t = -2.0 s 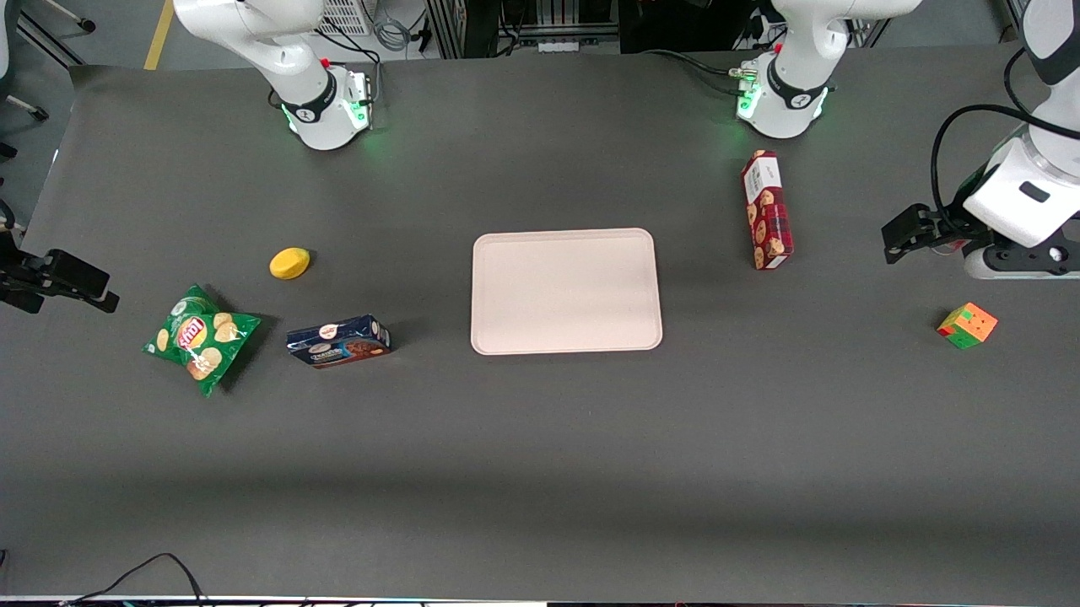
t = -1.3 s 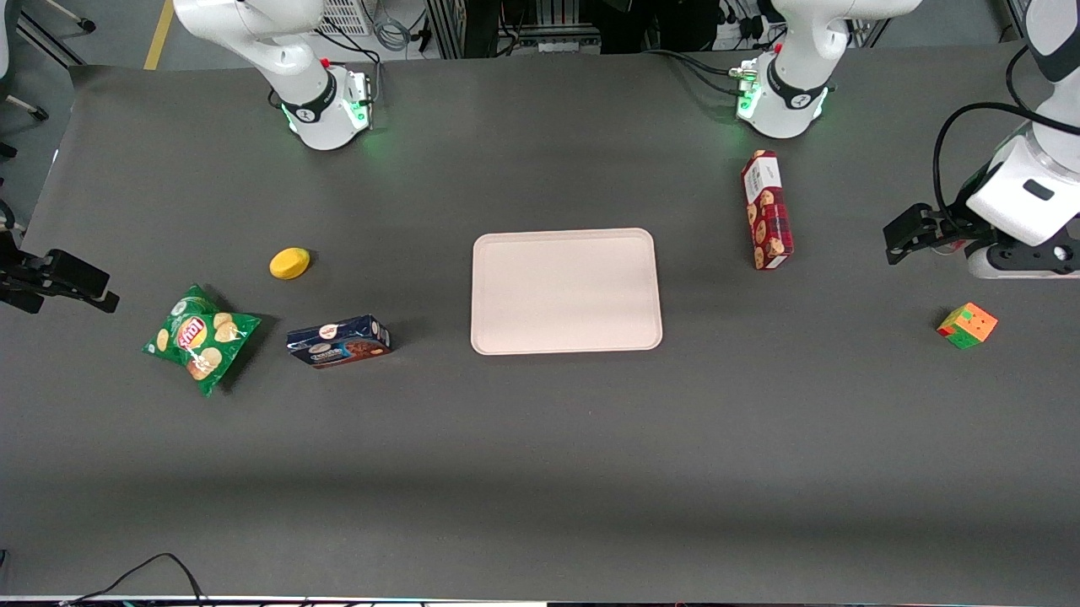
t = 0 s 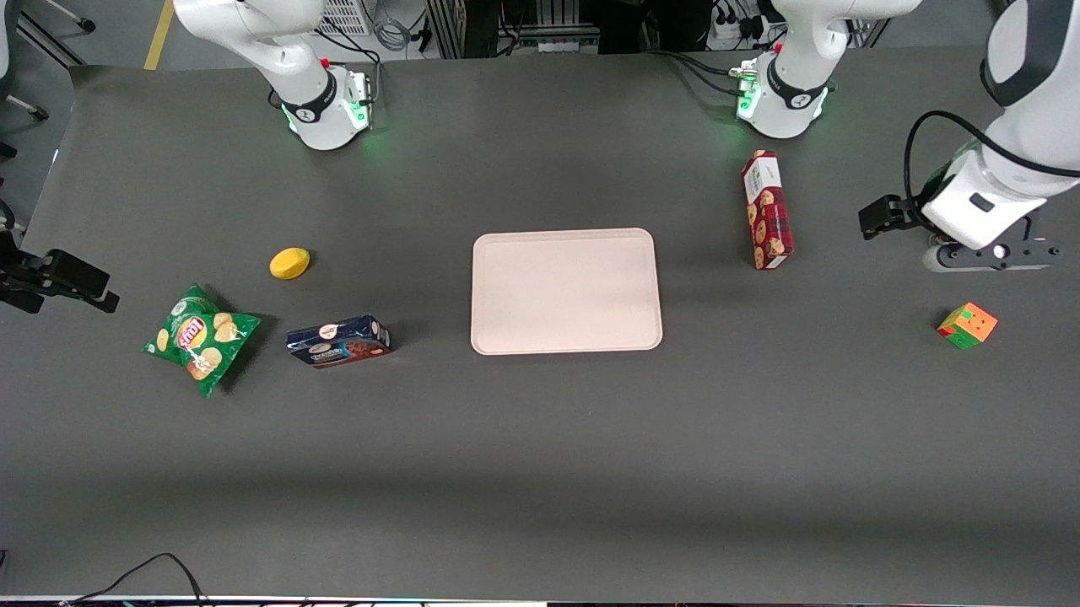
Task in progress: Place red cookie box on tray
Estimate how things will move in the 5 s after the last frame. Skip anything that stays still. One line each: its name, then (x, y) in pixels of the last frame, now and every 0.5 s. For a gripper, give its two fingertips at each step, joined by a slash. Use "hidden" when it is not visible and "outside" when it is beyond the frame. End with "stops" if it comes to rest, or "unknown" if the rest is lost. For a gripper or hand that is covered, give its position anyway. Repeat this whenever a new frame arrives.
red cookie box: (766, 209) (766, 209) (766, 209) (766, 209) (766, 209) (766, 209) (765, 210) (760, 216) (756, 222) (763, 231) (819, 234)
gripper: (868, 233)/(935, 230) (835, 225)/(892, 221) (803, 223)/(854, 217) (782, 219)/(829, 213) (759, 219)/(804, 214) (753, 218)/(796, 213) (749, 214)/(791, 210) (753, 215)/(778, 212) (743, 219)/(755, 217) (757, 236)/(768, 233) (810, 244)/(823, 242)

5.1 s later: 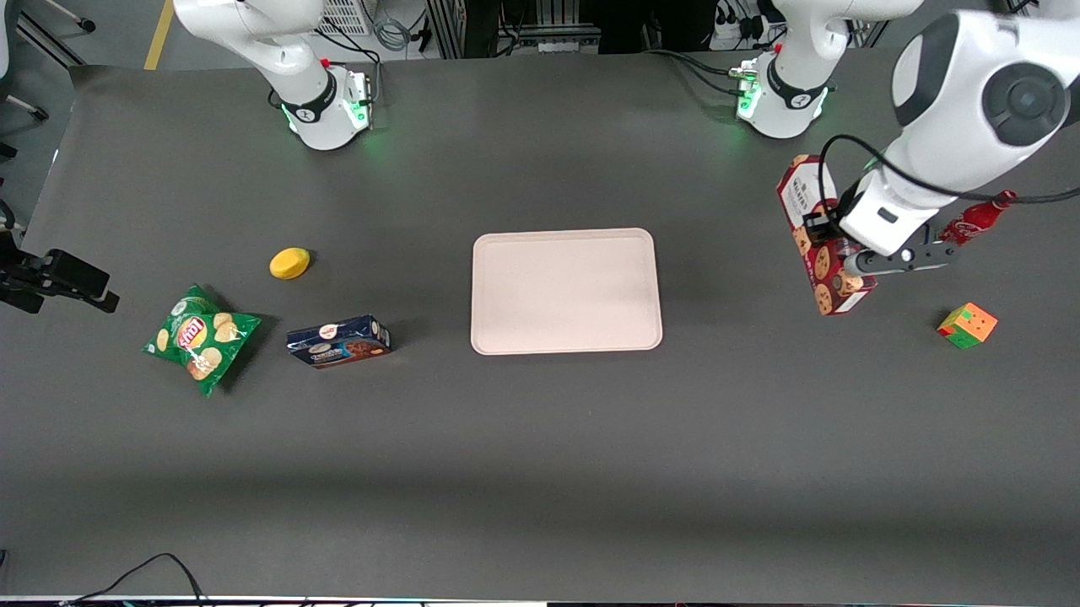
red cookie box: (825, 234) (748, 226) (662, 257) (637, 282) stops
gripper: (814, 242)/(827, 240) (734, 230)/(748, 229) (645, 257)/(658, 257) (622, 291)/(634, 290) (623, 290)/(634, 288) (625, 284)/(636, 283) (611, 288)/(650, 283) (622, 289)/(673, 283) (728, 250)/(794, 252) (914, 245)/(989, 246) (928, 250)/(1004, 255)

